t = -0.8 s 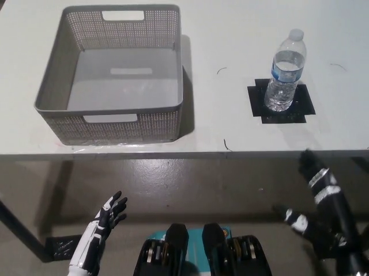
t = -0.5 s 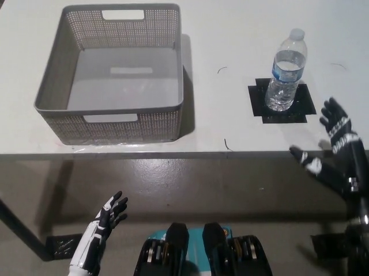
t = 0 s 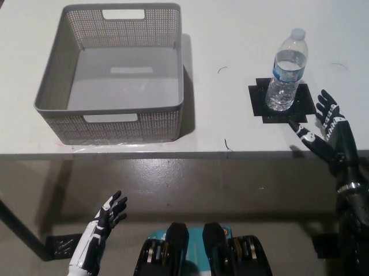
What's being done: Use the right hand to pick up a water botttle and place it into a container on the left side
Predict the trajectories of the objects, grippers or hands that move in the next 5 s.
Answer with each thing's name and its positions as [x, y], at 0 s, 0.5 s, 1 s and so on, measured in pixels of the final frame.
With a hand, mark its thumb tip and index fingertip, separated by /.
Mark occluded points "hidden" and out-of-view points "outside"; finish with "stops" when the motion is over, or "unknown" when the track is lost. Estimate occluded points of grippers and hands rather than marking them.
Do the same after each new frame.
clear water bottle with blue label: [287, 73] [287, 73] [286, 71] [295, 42] [239, 7] [174, 22] [124, 52] [139, 78] stops
left robot hand: [119, 191]/[126, 198] [120, 191]/[127, 198] [122, 193]/[129, 200] [124, 193]/[131, 200] [126, 194]/[132, 200] [128, 194]/[135, 200] [131, 193]/[137, 200] [134, 193]/[140, 200] [135, 194]/[141, 201] [135, 195]/[141, 202] [128, 190]/[134, 197]
right robot hand: [289, 121]/[323, 91] [279, 102]/[309, 81] [276, 90]/[295, 65] [284, 43]/[295, 29] outside outside [104, 47]/[131, 29] [99, 67]/[129, 23] [98, 38]/[144, 0] [178, 101]/[211, 51] [274, 194]/[316, 154]

